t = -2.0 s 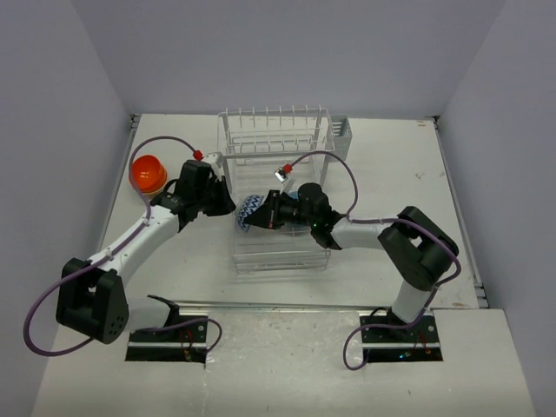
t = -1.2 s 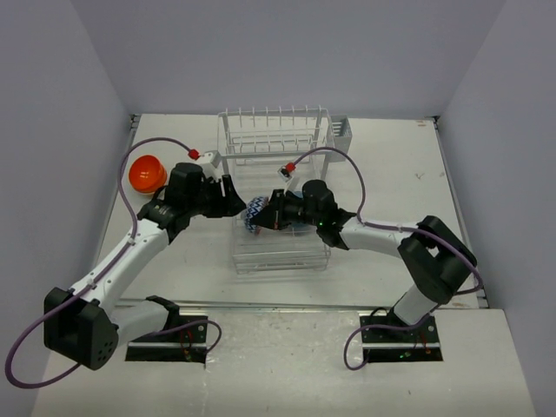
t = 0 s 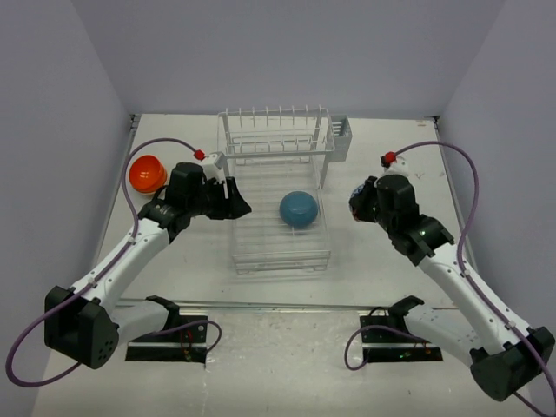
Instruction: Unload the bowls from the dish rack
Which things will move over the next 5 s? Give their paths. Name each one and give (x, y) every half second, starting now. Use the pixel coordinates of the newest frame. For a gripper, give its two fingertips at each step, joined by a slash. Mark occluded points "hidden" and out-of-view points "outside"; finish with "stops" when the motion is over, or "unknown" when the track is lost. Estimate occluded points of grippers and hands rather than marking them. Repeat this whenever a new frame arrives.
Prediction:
patterned bowl: (362, 202) (419, 218) (425, 222) (428, 218) (430, 211) stops
robot's left gripper: (236, 208)/(250, 208) (236, 207)/(251, 208) (236, 208)/(251, 209) (235, 209)/(250, 210) (235, 209)/(250, 210) (232, 209)/(232, 209) (219, 215)/(225, 215) (213, 216)/(227, 216) (213, 215)/(227, 214) (217, 215)/(224, 214) (219, 215)/(223, 215)
robot's right gripper: (351, 200)/(352, 200) (405, 207)/(406, 207) (415, 214)/(416, 214) (410, 211)/(413, 212) (406, 202)/(418, 207) (350, 182)/(350, 182) (308, 199)/(308, 199) (293, 193)/(293, 193) (288, 211)/(288, 211) (290, 216)/(290, 216) (296, 198)/(296, 198)

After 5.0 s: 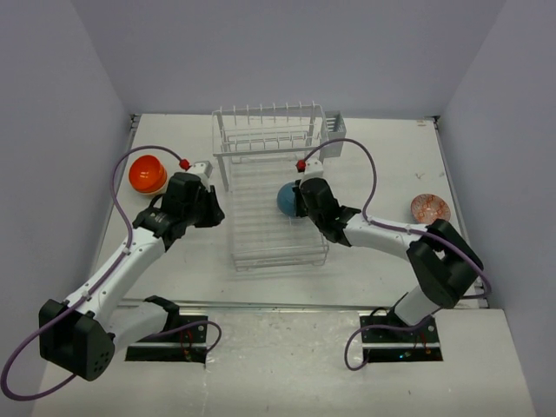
plain blue bowl: (295, 200) (292, 199) (273, 216) hidden hidden (272, 217) (266, 220) (256, 226) stops
robot's left gripper: (219, 215)/(223, 215) (215, 216)/(227, 215) (210, 216)/(228, 214) (220, 217)/(239, 216) (219, 218)/(238, 218) (217, 217)/(239, 216) (216, 217)/(239, 216) (216, 217)/(239, 216) (217, 221)/(241, 220) (221, 225)/(243, 225) (228, 223)/(240, 222)
robot's right gripper: (296, 198)/(296, 198) (288, 197)/(288, 197) (267, 214)/(267, 214) (246, 224)/(246, 224) (257, 214)/(257, 214) (267, 213)/(267, 213) (259, 213)/(259, 213) (244, 223)/(244, 223) (251, 215)/(252, 215) (266, 206)/(287, 201) (268, 224)/(295, 220)

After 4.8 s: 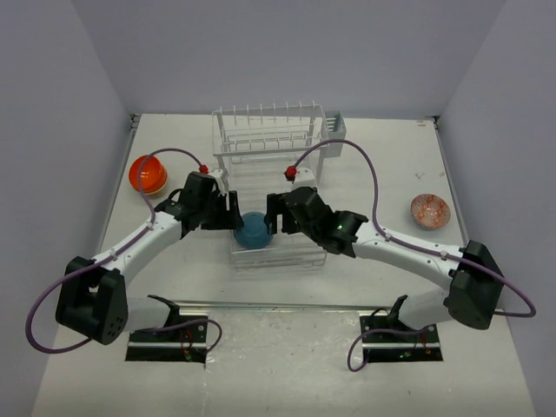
plain blue bowl: (254, 230) (254, 230) (254, 229) (254, 229) (254, 229) (254, 229) (252, 224) (254, 215) stops
robot's right gripper: (266, 219)/(292, 213) (270, 226)/(294, 224) (260, 227)/(281, 226) (260, 230)/(279, 231) (256, 231)/(272, 233) (262, 234)/(272, 235) (261, 233)/(268, 234) (255, 228)/(260, 228) (259, 228)/(270, 226) (261, 202)/(261, 202) (262, 200)/(262, 200)

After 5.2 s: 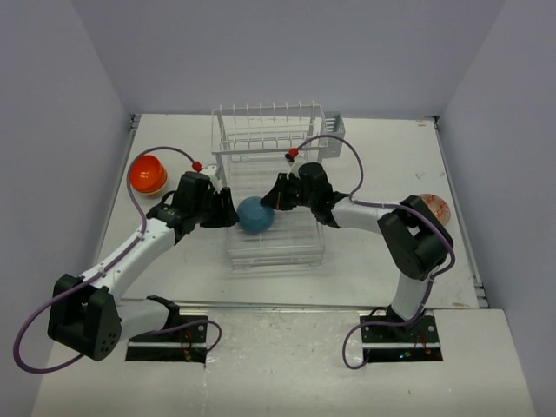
plain blue bowl: (255, 215) (255, 221) (251, 235) (253, 236) (253, 236) (251, 235) stops
robot's left gripper: (223, 218)/(238, 218) (221, 220)/(240, 219) (222, 221)/(241, 220) (225, 228)/(242, 227) (230, 229)/(240, 228) (232, 228)/(238, 228) (231, 228)/(238, 228) (231, 228)/(238, 227) (231, 228)/(238, 227) (231, 227)/(238, 226) (228, 225)/(235, 224)
robot's right gripper: (262, 202)/(262, 202) (258, 221)/(259, 221) (248, 237)/(248, 237) (255, 236)/(256, 236) (268, 220)/(288, 217) (262, 238)/(281, 236) (258, 239)/(274, 237) (255, 235)/(271, 233) (256, 236)/(270, 234) (261, 240)/(269, 239) (259, 239)/(265, 239)

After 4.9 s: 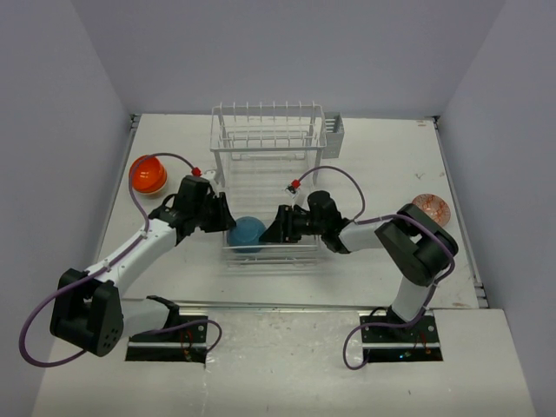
plain blue bowl: (247, 235) (247, 229) (247, 220) (255, 218) (294, 204) (394, 214) (426, 208) (428, 208) (431, 208) hidden (431, 208)
robot's left gripper: (228, 225)/(235, 224) (227, 222)/(232, 222) (229, 226)/(233, 226) (226, 226)/(237, 225) (213, 200)/(228, 202) (192, 202)/(210, 199) (195, 204)/(213, 201) (198, 205)/(216, 203) (199, 205)/(217, 202) (187, 206)/(216, 201) (183, 207)/(214, 203)
robot's right gripper: (259, 239)/(265, 239) (256, 233)/(262, 233) (242, 221)/(242, 221) (245, 226)/(245, 225) (270, 212)/(271, 212) (393, 200)/(394, 200) (416, 194)/(417, 194) (411, 201)/(412, 201) (406, 196)/(419, 203) (369, 172)/(398, 181) (323, 208)/(354, 206)

